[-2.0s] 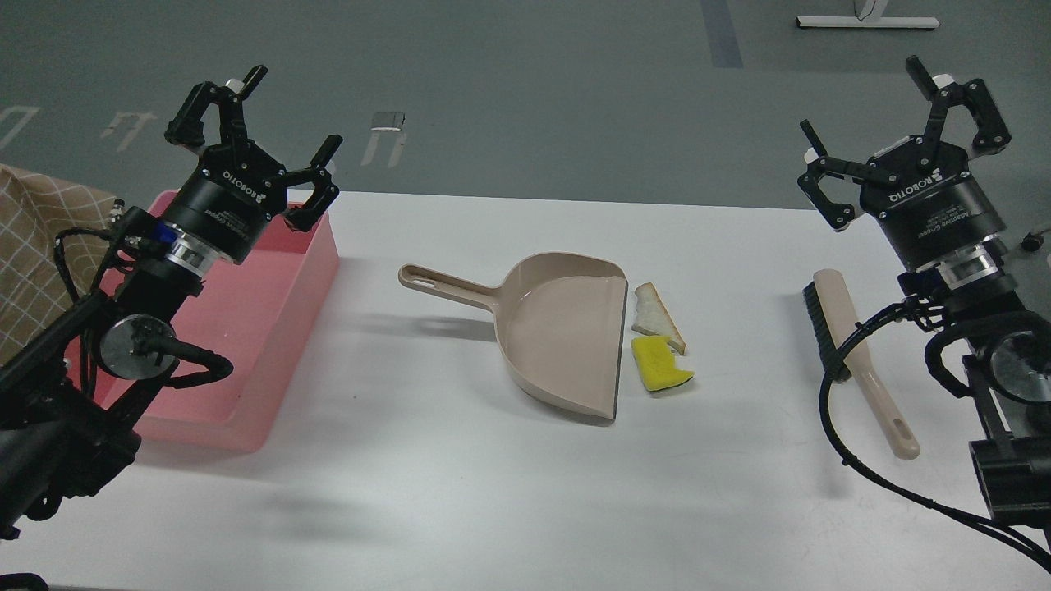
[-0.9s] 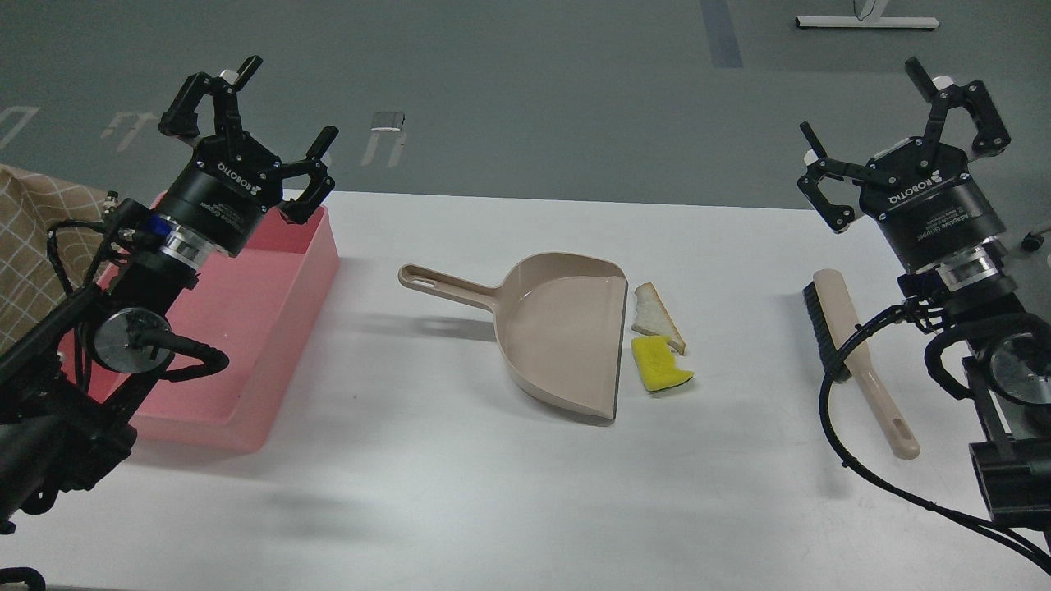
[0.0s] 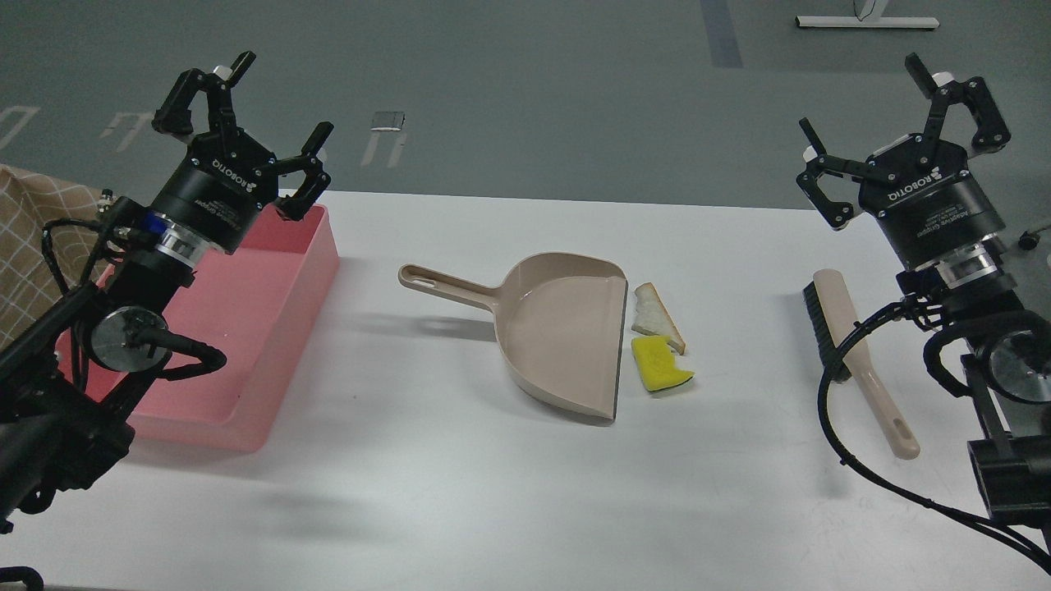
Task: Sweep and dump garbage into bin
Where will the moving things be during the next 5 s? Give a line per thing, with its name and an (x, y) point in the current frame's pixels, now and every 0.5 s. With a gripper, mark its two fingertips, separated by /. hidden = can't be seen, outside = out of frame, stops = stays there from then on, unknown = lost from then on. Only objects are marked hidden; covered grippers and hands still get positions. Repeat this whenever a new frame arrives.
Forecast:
robot's left gripper: (248, 54)/(321, 118) (242, 50)/(316, 114) (253, 56)/(322, 121) (253, 57)/(321, 123) (257, 59)/(325, 125) (264, 57)/(331, 123) (317, 60)/(358, 118) (389, 138)/(397, 186) (418, 210)/(407, 245) (412, 260)/(393, 292) (406, 270)/(386, 298)

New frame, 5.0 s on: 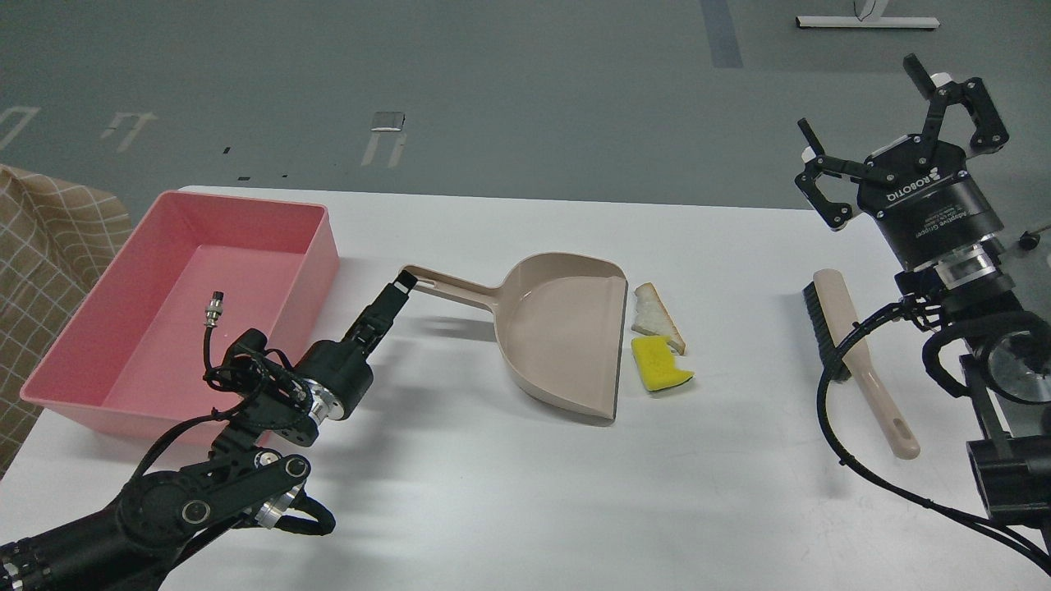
robot's left gripper: (406, 270)/(386, 298) (416, 252)/(395, 280) (436, 252)/(418, 275) (443, 249)/(431, 264) (449, 259)/(443, 267) (443, 263)/(443, 263) (447, 257)/(447, 257) (442, 247)/(442, 247) (440, 245)/(440, 245) (432, 245)/(432, 245) (429, 246)/(429, 246)
robot's right gripper: (909, 62)/(810, 119) (908, 64)/(809, 120) (909, 60)/(809, 117) (908, 60)/(809, 117) (908, 62)/(809, 118) (906, 63)/(808, 120) (906, 66)/(809, 123) (869, 85)/(790, 157) (810, 117)/(792, 195) (826, 161)/(845, 226) (841, 234)/(886, 279)

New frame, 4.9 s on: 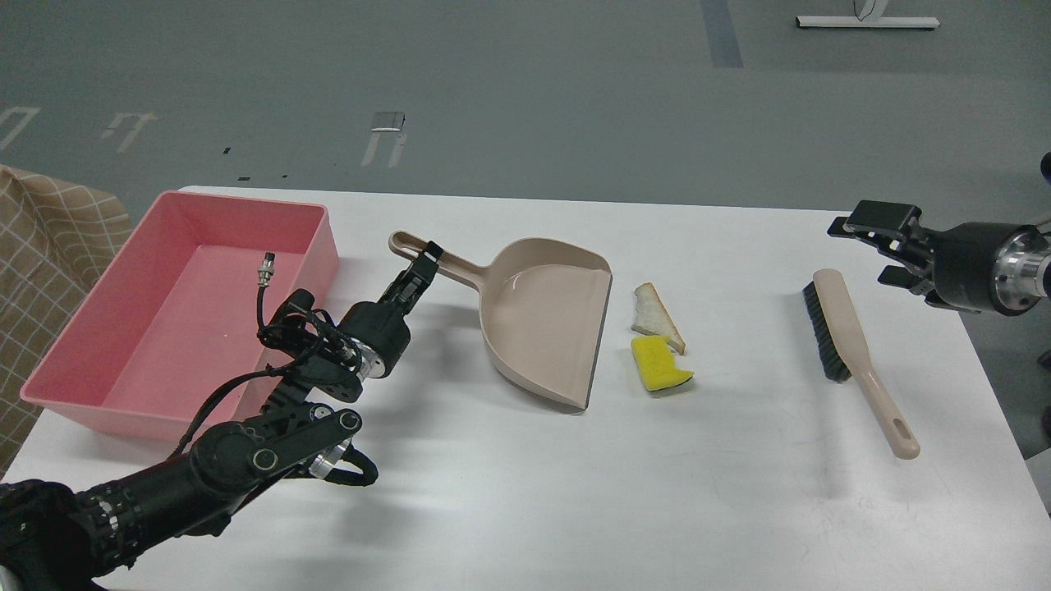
beige hand brush with black bristles: (851, 350) (851, 350) (851, 350) (851, 350) (852, 350) (865, 346) (828, 322) (807, 338) (785, 354) (751, 364) (686, 360)
yellow and green sponge piece: (660, 364) (660, 364) (660, 364) (660, 364) (660, 364) (660, 364) (660, 364) (660, 364) (660, 364) (655, 363) (627, 356)
triangular bread slice: (655, 317) (655, 317) (655, 317) (655, 317) (655, 317) (655, 317) (655, 317) (655, 317) (655, 317) (652, 316) (631, 313)
robot's right gripper: (836, 228)/(881, 273) (869, 258)/(920, 300) (866, 349)/(925, 383) (861, 386)/(908, 410) (869, 407)/(897, 422) (873, 410)/(877, 412) (840, 387)/(840, 388) (816, 401)/(817, 402) (816, 427)/(817, 428) (768, 429)/(770, 430) (704, 424)/(705, 425)

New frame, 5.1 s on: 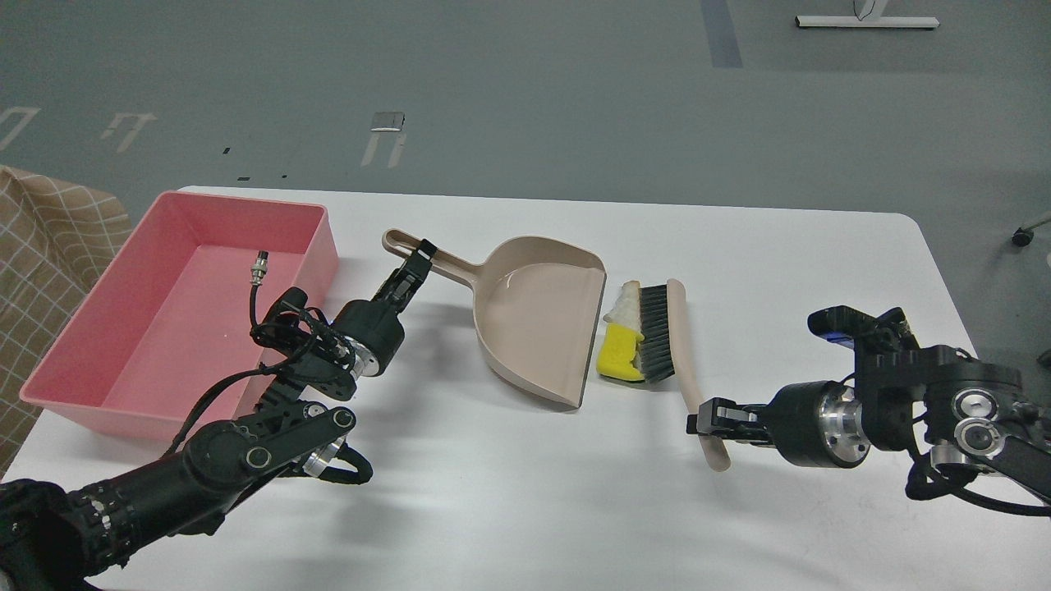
beige dustpan: (527, 310) (527, 309) (527, 309) (524, 305) (519, 304) (512, 290) (503, 272) (463, 232) (407, 203) (344, 175) (300, 180)
beige hand brush with black bristles: (675, 360) (593, 332) (552, 309) (625, 268) (700, 203) (739, 214) (764, 228) (769, 245) (766, 253) (764, 259) (763, 261)
yellow and green sponge piece: (622, 355) (541, 330) (504, 320) (524, 327) (519, 325) (514, 312) (506, 295) (468, 258) (415, 230) (355, 201) (310, 206)
triangular bread slice: (627, 312) (555, 293) (524, 287) (538, 289) (534, 286) (527, 275) (519, 257) (482, 220) (429, 191) (371, 163) (330, 168)
robot's left gripper: (423, 243)/(423, 243) (423, 242)/(423, 242) (422, 241)/(422, 241) (419, 239)/(419, 239) (412, 229)/(412, 229) (400, 225)/(400, 225) (390, 215)/(390, 215) (355, 181)/(355, 181) (290, 158)/(290, 158) (205, 121)/(205, 121) (146, 119)/(146, 119)
robot's right gripper: (692, 424)/(693, 424) (603, 404)/(604, 405) (566, 380)/(567, 381) (634, 348)/(635, 348) (711, 282)/(712, 282) (738, 291)/(740, 292) (767, 304)/(768, 304) (771, 319)/(772, 320) (766, 327)/(768, 328) stops

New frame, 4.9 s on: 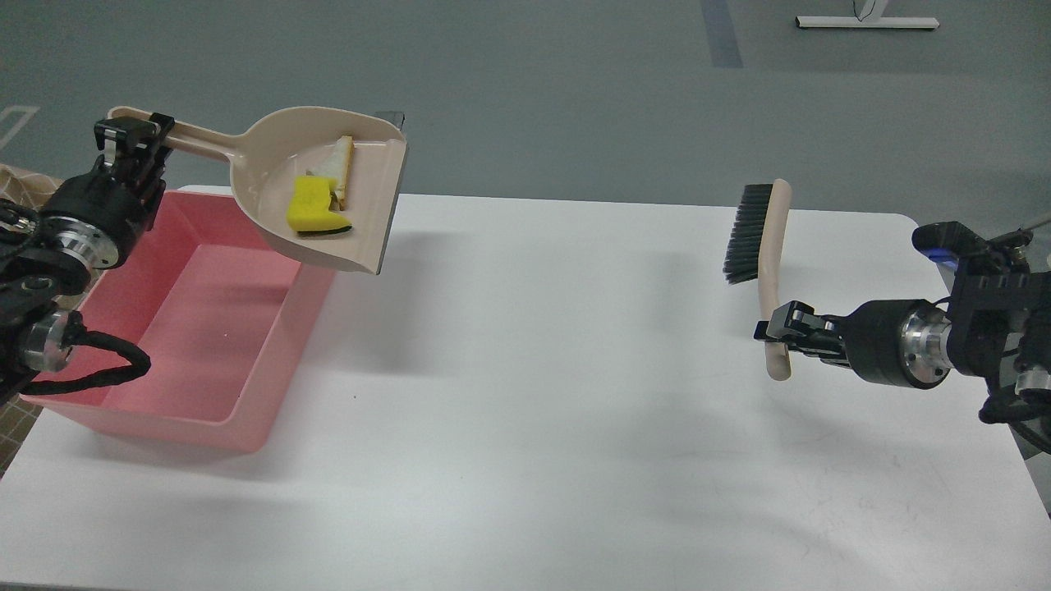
beige dustpan: (305, 179) (251, 186) (191, 194) (156, 220) (124, 230) (96, 227) (118, 220) (107, 215) (115, 210) (124, 197) (225, 166)
beige hand brush with black bristles: (764, 261) (760, 261) (757, 259) (751, 261) (739, 259) (736, 258) stops
yellow and green sponge piece: (315, 205) (263, 215) (209, 226) (178, 254) (147, 266) (185, 276) (266, 317) (266, 317) (266, 318) (256, 333) (256, 333)
triangular bread slice: (335, 167) (284, 172) (229, 182) (192, 208) (163, 217) (145, 218) (187, 218) (175, 215) (204, 226) (281, 279) (281, 279)
robot's left gripper: (150, 119)/(150, 119) (94, 119)/(94, 119) (15, 121)/(15, 121) outside outside outside outside outside outside outside (46, 33)/(46, 33)
robot's right gripper: (764, 332)/(765, 333) (761, 331)/(762, 332) (756, 329)/(757, 330) (751, 329)/(752, 329) (739, 328)/(740, 328) (736, 327)/(737, 328) (734, 326)/(735, 327) stops

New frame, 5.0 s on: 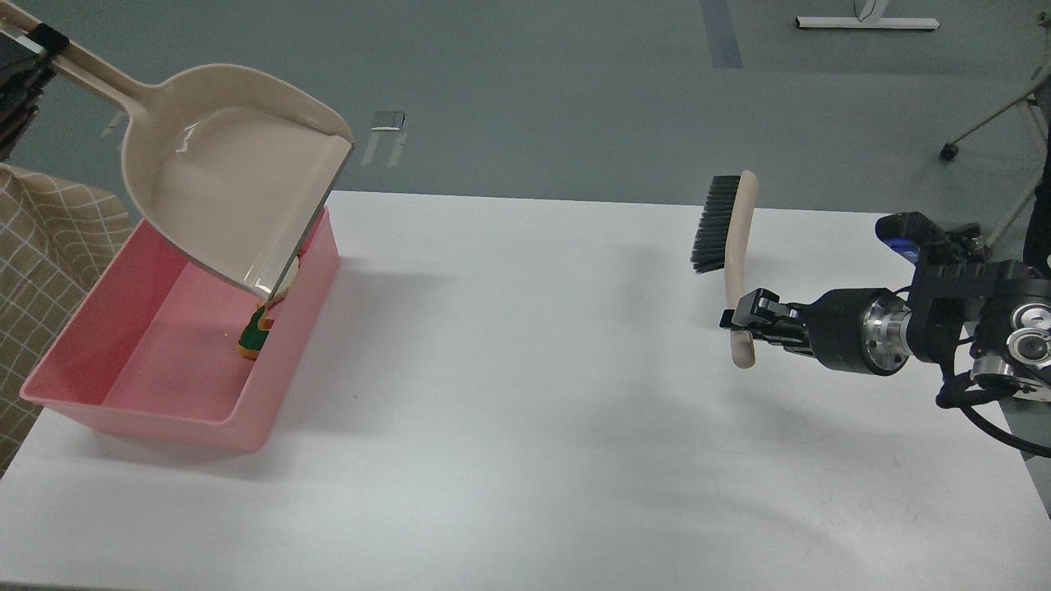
beige dustpan: (220, 166) (348, 177) (459, 246) (487, 283) (508, 319) (524, 334) (532, 339) stops
beige hand brush with black bristles: (731, 251) (736, 253) (744, 289) (750, 284) (761, 272) (784, 278) (793, 284) (792, 282) (792, 281) (767, 310) (755, 323)
robot's left gripper: (43, 34)/(43, 34) (200, 77)/(200, 77) (324, 157)/(324, 157) (371, 216)/(371, 216) (388, 236)/(388, 236) (414, 265)/(414, 265) (421, 253)/(413, 287) (428, 264)/(419, 308) (445, 274)/(438, 317) (442, 280)/(436, 324) (432, 277)/(426, 323)
robot's right gripper: (730, 321)/(732, 322) (735, 323)/(737, 324) (746, 355)/(747, 356) (753, 351)/(755, 352) (759, 340)/(761, 341) (790, 346)/(793, 348) (794, 354)/(800, 357) (792, 354)/(801, 357) (786, 345)/(808, 353) (773, 334)/(833, 356) (756, 288)/(817, 311)

